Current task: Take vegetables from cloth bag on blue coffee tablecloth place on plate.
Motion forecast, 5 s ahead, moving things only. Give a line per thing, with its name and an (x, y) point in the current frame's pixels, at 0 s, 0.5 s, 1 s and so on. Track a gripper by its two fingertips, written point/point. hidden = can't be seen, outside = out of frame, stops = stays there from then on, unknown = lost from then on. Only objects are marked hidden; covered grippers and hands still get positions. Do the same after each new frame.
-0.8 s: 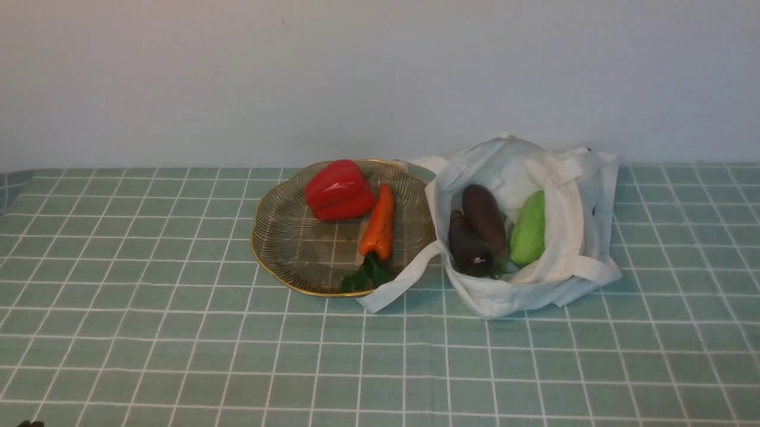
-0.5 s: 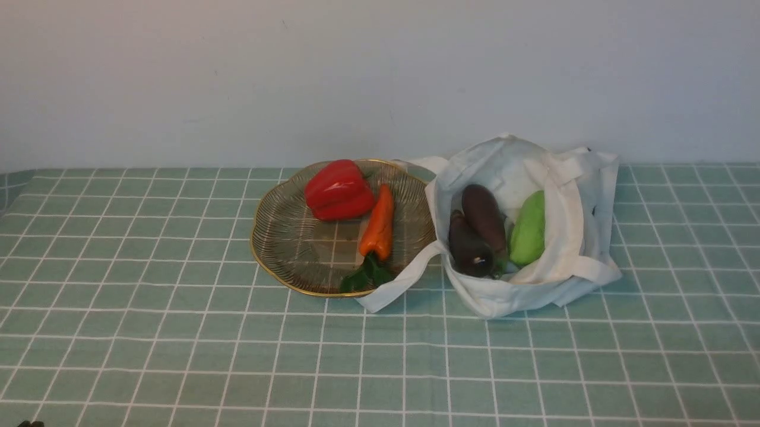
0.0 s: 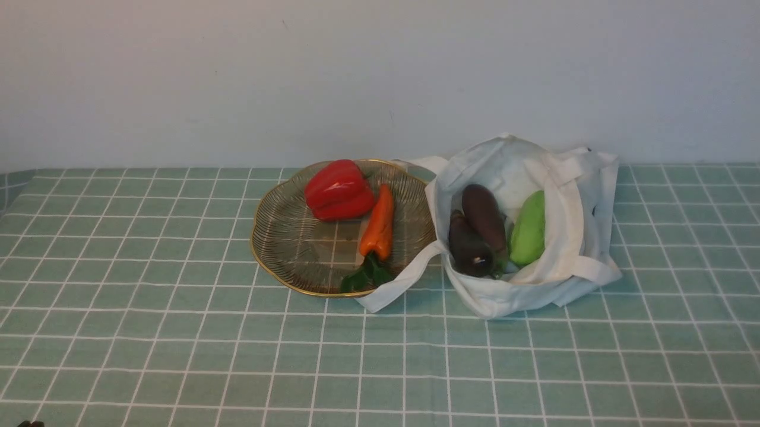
dark purple eggplant: (468, 247) (468, 247) (468, 247) (468, 247) (468, 247) (468, 247) (468, 247) (461, 229) (454, 211) (446, 193) (380, 210)
robot's right gripper: outside outside outside outside outside (600, 312)/(600, 312) (481, 244)/(498, 241) (461, 267)/(499, 261) (473, 261)/(502, 255) (452, 223)/(484, 219) (331, 231)/(362, 224)

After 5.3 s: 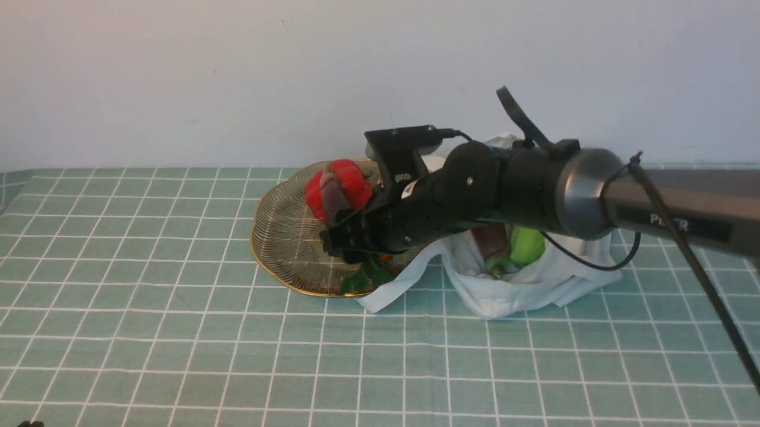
dark purple eggplant: (341, 219) (324, 246) (321, 251) stops
robot's right gripper: (332, 246)/(367, 237) (384, 198)/(426, 179) outside outside outside outside outside outside stops

